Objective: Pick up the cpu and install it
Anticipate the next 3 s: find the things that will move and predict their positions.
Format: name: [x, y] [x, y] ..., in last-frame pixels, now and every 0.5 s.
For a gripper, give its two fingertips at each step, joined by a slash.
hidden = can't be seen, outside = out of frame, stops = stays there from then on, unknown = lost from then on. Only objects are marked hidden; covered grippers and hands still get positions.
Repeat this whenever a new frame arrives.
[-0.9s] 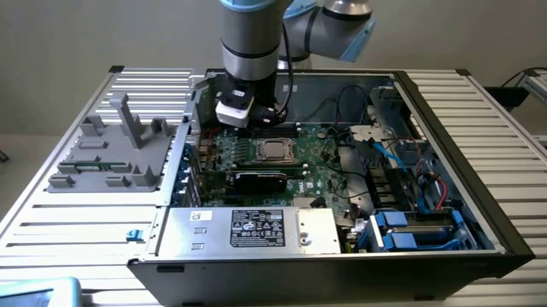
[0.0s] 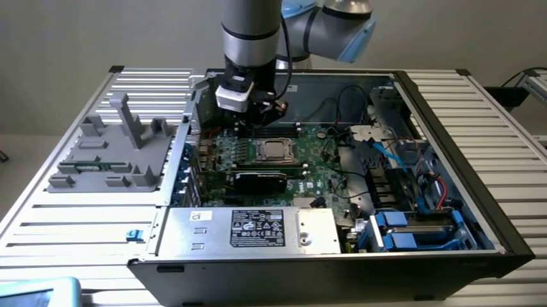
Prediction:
gripper: [251, 133]/[251, 134] [251, 134]/[251, 134] [252, 134]/[253, 134] [258, 133]/[258, 133] [264, 132]/[265, 133] [268, 131]/[269, 131] [271, 131]/[272, 131]

